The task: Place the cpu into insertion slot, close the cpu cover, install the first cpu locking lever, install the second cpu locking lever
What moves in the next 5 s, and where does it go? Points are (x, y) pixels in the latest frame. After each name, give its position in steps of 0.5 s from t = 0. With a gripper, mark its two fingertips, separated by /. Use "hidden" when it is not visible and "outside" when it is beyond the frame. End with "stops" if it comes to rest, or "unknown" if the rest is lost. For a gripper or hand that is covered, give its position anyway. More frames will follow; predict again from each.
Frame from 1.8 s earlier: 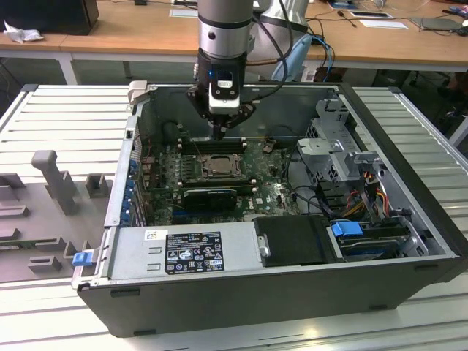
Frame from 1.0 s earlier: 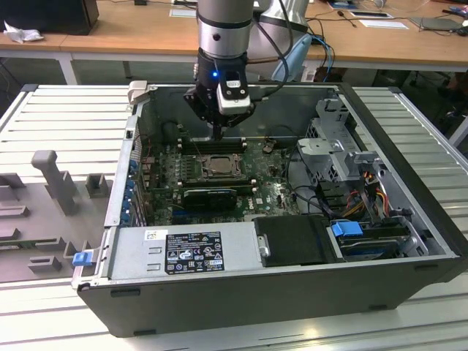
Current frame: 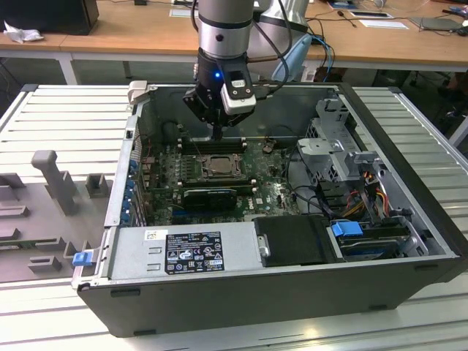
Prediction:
gripper: (218, 140)/(217, 140) (217, 140)/(217, 140) (217, 140)/(217, 140) (217, 140)/(217, 140) (217, 140)/(217, 140) (216, 140)/(216, 140) (211, 140)/(210, 140) (211, 141)/(211, 141) (212, 141)/(212, 141) (205, 142)/(204, 142) (202, 142)/(202, 142)

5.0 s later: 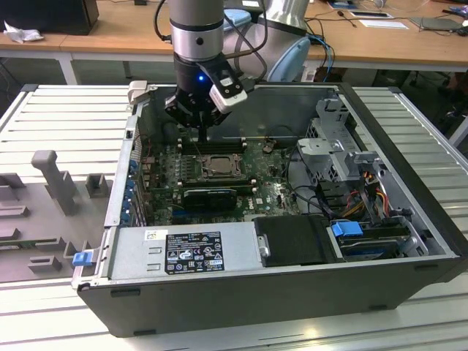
first metal cpu locking lever: (196, 147) (196, 147) (196, 147) (196, 147) (196, 147) (196, 147) (196, 147) (199, 146) (200, 145) (210, 147) (217, 148)
gripper: (202, 142)/(202, 142) (198, 142)/(198, 142) (190, 142)/(190, 142) (188, 145)/(188, 145) (185, 145)/(185, 145) (184, 142)/(184, 142) (184, 139)/(184, 139) (191, 139)/(191, 139) (195, 139)/(195, 139) (200, 139)/(200, 139) (206, 139)/(206, 139)

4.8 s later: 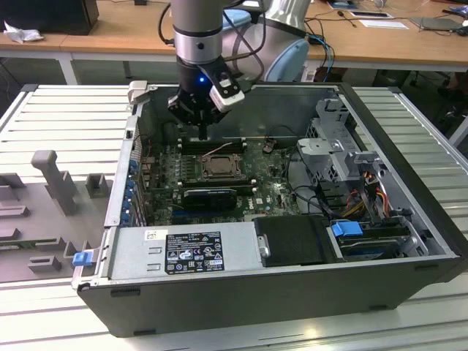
gripper: (204, 139)/(204, 139) (210, 139)/(210, 139) (218, 139)/(217, 139) (218, 142)/(218, 142) (222, 144)/(221, 144) (222, 145)/(222, 145) (223, 146)/(223, 146) (225, 148)/(225, 148) (226, 150)/(225, 150) stops

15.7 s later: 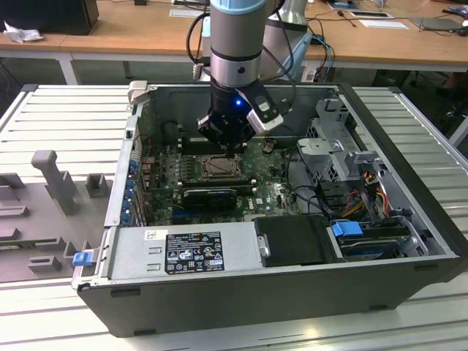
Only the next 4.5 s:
second metal cpu locking lever: (220, 168) (220, 169) (220, 169) (219, 171) (219, 173) (219, 175) stops
gripper: (230, 157)/(229, 157) (226, 163)/(226, 163) (226, 168)/(226, 168) (221, 170)/(220, 170) (217, 174)/(216, 174) (214, 177)/(214, 177) (210, 177)/(210, 178) (205, 177)/(204, 177) stops

